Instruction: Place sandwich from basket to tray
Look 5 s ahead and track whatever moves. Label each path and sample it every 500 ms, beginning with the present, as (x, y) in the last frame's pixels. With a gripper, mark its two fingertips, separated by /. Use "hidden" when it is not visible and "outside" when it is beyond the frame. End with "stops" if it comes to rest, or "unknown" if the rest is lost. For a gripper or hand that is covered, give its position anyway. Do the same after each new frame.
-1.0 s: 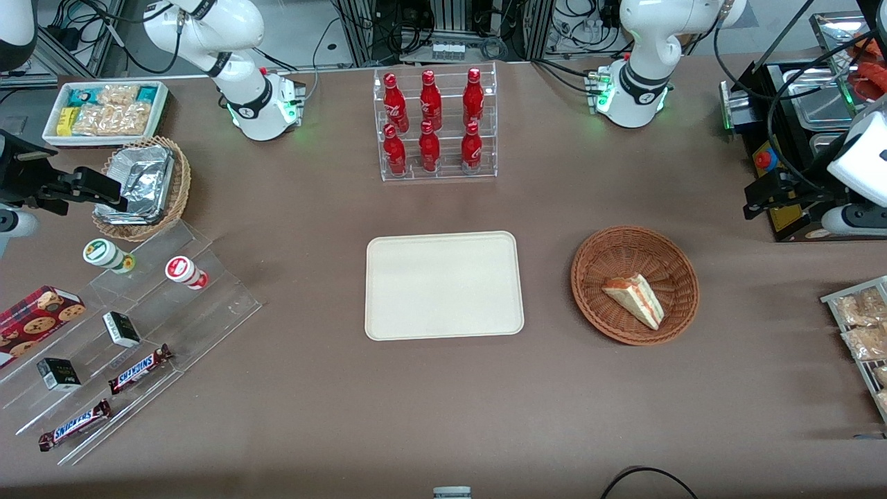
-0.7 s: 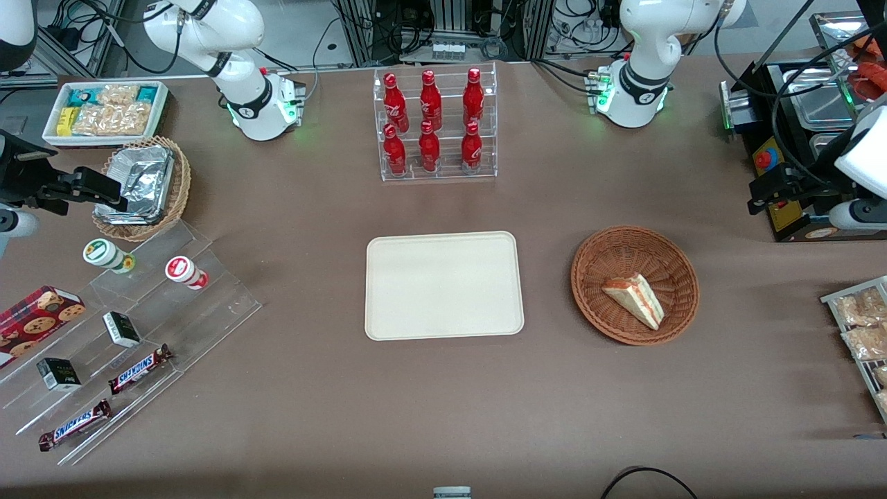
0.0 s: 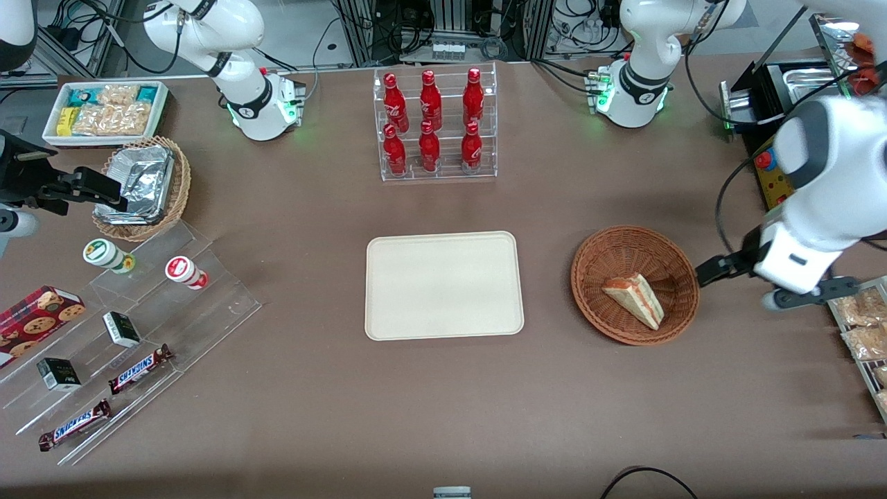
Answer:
triangular sandwich: (635, 299) (635, 299) (635, 299) (635, 299) (626, 298) (603, 294) (577, 289) (484, 282) (435, 273) stops
gripper: (703, 281)/(749, 271) (645, 290)/(674, 266) (633, 289)/(659, 266) (628, 298)/(654, 275) (624, 300)/(644, 283) (639, 293)/(647, 286) (573, 274)/(581, 271) (468, 261)/(475, 260) (432, 254)/(439, 254) (436, 261)/(442, 261) (428, 266)/(446, 267)

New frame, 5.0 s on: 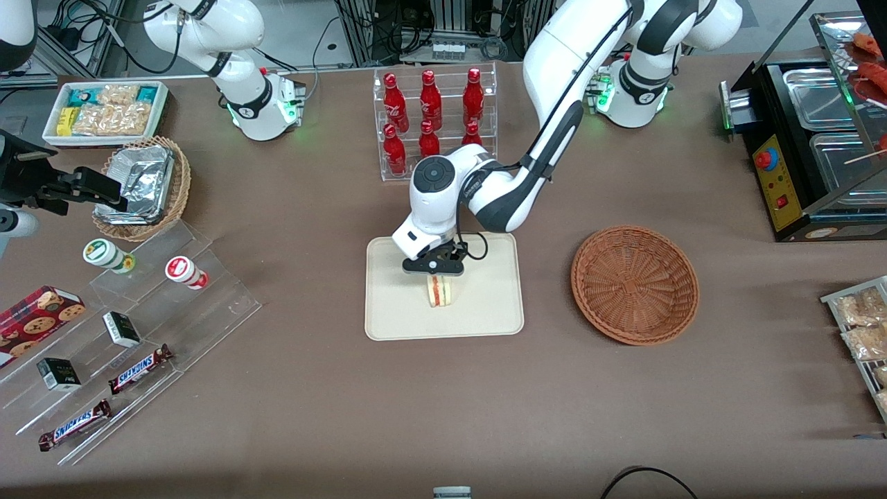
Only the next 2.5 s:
gripper: (427, 266)/(446, 267) (429, 277)/(471, 269) (569, 274)/(609, 246) (672, 228)/(719, 205) (745, 187)/(803, 181) (748, 186)/(809, 187)

